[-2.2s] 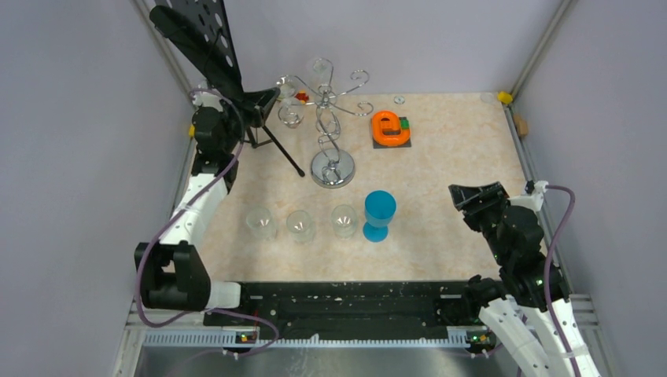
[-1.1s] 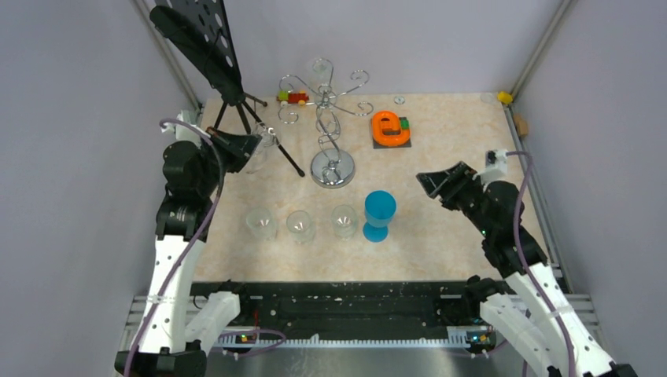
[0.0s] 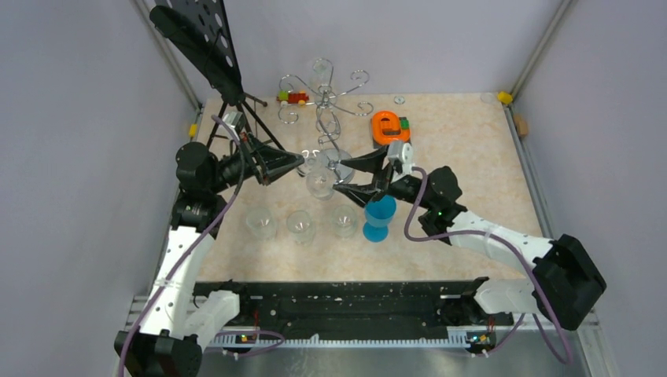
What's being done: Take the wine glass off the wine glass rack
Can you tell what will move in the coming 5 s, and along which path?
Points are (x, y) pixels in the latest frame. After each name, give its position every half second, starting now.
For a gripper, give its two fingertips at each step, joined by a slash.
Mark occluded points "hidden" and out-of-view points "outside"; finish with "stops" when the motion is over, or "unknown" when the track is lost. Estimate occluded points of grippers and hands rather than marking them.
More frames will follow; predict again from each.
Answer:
slender clear wine glass: (317, 175) (319, 180) (325, 179) (346, 160) (358, 145) (357, 142) (355, 137) (356, 133) (380, 142) (412, 167) (416, 195)
robot's left gripper: (303, 156)/(303, 156) (306, 161)/(306, 161) (305, 165)/(304, 157) (298, 156)/(297, 147) (324, 159)/(316, 149) (336, 158)/(327, 151) (327, 139)/(327, 139) (335, 137)/(334, 136) (360, 137)/(360, 137) (412, 170)/(414, 170) (419, 208)/(421, 209)
robot's right gripper: (334, 185)/(340, 164) (314, 189)/(315, 171) (312, 171)/(312, 171) (362, 137)/(362, 137) (377, 124)/(377, 124) (379, 122)/(379, 122) (377, 121)/(377, 121) (376, 136)/(381, 126) (403, 162)/(412, 145) (474, 181)/(484, 166) (517, 187)/(526, 180)

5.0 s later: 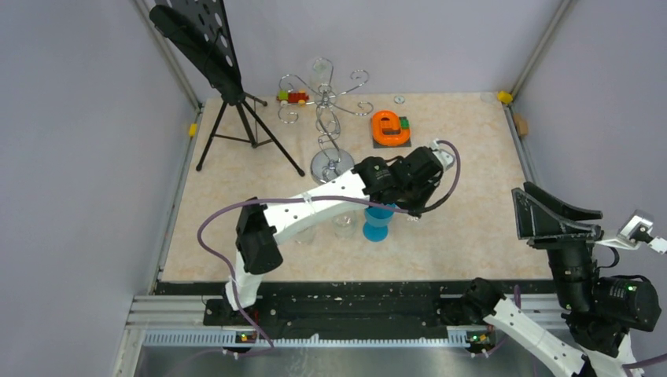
slender clear wine glass: (416, 197) (414, 207) (419, 209) (421, 214) stops
robot's left gripper: (419, 209)/(421, 210) (417, 222)/(418, 224) (419, 220)/(425, 225) (417, 197)/(437, 215) (337, 157)/(365, 168) (263, 155)/(294, 155) (243, 168)/(273, 163) stops
robot's right gripper: (517, 186)/(526, 181) (518, 183)/(528, 185) (522, 183)/(532, 188) (521, 182)/(532, 187) (455, 152)/(472, 156) (364, 69)/(376, 71) (331, 51)/(337, 54) (324, 63)/(329, 67) (318, 65)/(323, 68) (322, 62)/(322, 62) (322, 61)/(322, 61)

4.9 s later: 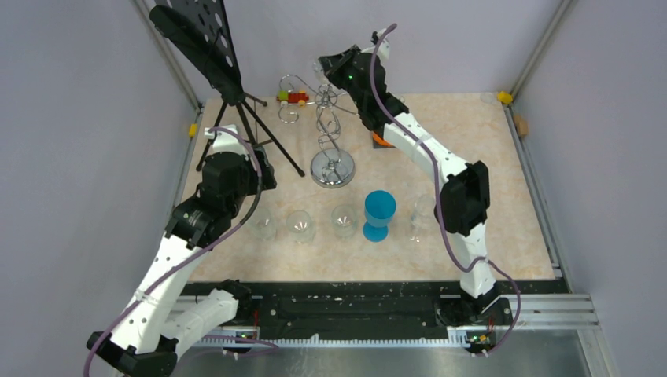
wide clear wine glass: (322, 75) (325, 74) (329, 73) (331, 72) (333, 72) (337, 72) (343, 70) (345, 70) (347, 71) (347, 72) (338, 72)
robot's right gripper: (321, 60)/(321, 60) (325, 60)/(325, 60) (331, 58)/(331, 58) (337, 57)/(337, 57) (335, 64)/(335, 64) (338, 63)/(338, 63) (343, 55)/(343, 55) (348, 59)/(348, 59) (353, 59)/(353, 59) (350, 63)/(350, 63) (341, 68)/(341, 68)

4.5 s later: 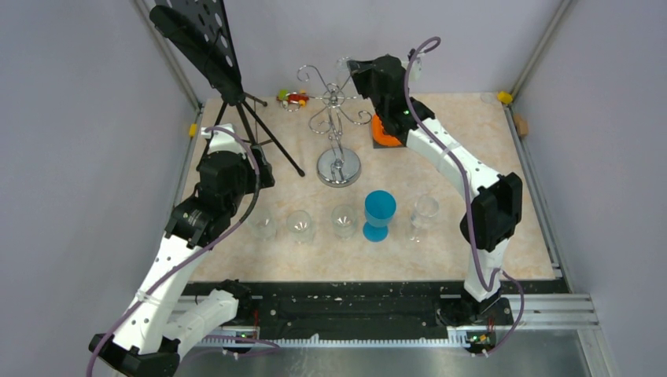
wide clear wine glass: (347, 72) (338, 72) (330, 73) (325, 66) (329, 47) (334, 30) (366, 28) (422, 46) (442, 94) (428, 103) (418, 107)
robot's left gripper: (240, 170)/(269, 164) (240, 171)/(269, 165) (240, 171)/(269, 165) (240, 171)/(269, 165) (240, 171)/(269, 165) (239, 171)/(268, 165) (247, 170)/(276, 165) (266, 165)/(294, 164) (314, 154)/(330, 155) (363, 131)/(365, 125) (390, 105)/(379, 97)
robot's right gripper: (349, 64)/(349, 64) (341, 68)/(341, 68) (330, 64)/(330, 64) (325, 56)/(325, 56) (335, 38)/(335, 38) (339, 18)/(339, 18) (366, 26)/(366, 26) (439, 34)/(439, 34) (458, 91)/(458, 91) (446, 99)/(446, 99) (445, 102)/(445, 102)

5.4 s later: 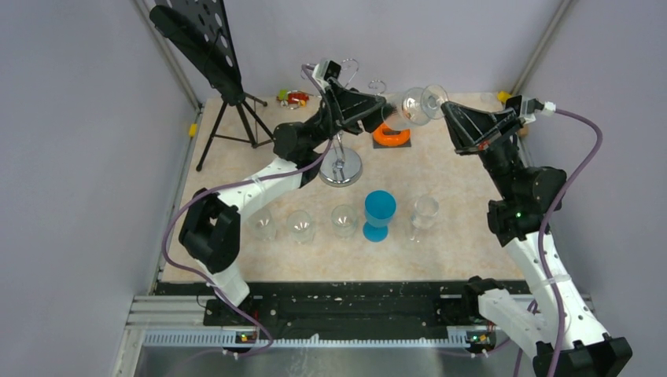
wide clear wine glass: (415, 107) (414, 111) (414, 115) (416, 120) (440, 158) (451, 200) hidden hidden (459, 229) stops
robot's left gripper: (395, 105)/(383, 99) (390, 103)/(382, 99) (391, 103)/(390, 102) (408, 112)/(408, 112) (453, 163)/(453, 163) (465, 221)/(466, 221) (461, 237)/(462, 238) (457, 240)/(458, 241) (460, 225)/(469, 241) (462, 202)/(478, 229) (424, 171)/(447, 201)
robot's right gripper: (445, 103)/(445, 103) (446, 105)/(446, 105) (450, 103)/(445, 105) (483, 107)/(483, 116) (549, 140)/(553, 148) (595, 163)/(597, 170) (578, 163)/(581, 171) (563, 162)/(567, 169) (555, 160)/(559, 167) (552, 158)/(556, 165) (550, 154)/(556, 162)

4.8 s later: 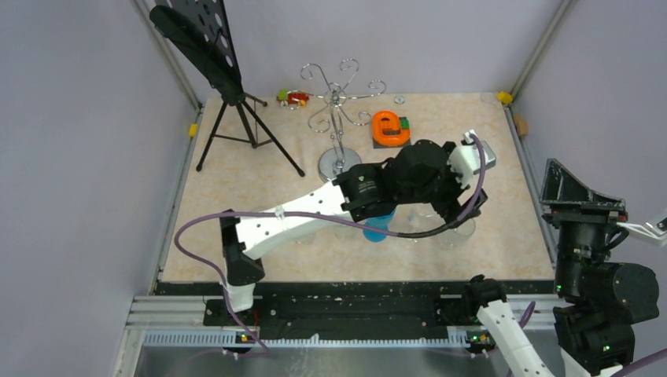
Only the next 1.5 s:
robot's left gripper: (460, 181)/(479, 212) (348, 158)/(379, 182) (213, 165)/(251, 163) (169, 183)/(207, 172)
robot's right gripper: (553, 157)/(557, 164) (519, 143)/(534, 153) (510, 144)/(533, 153) (530, 160)/(556, 174)

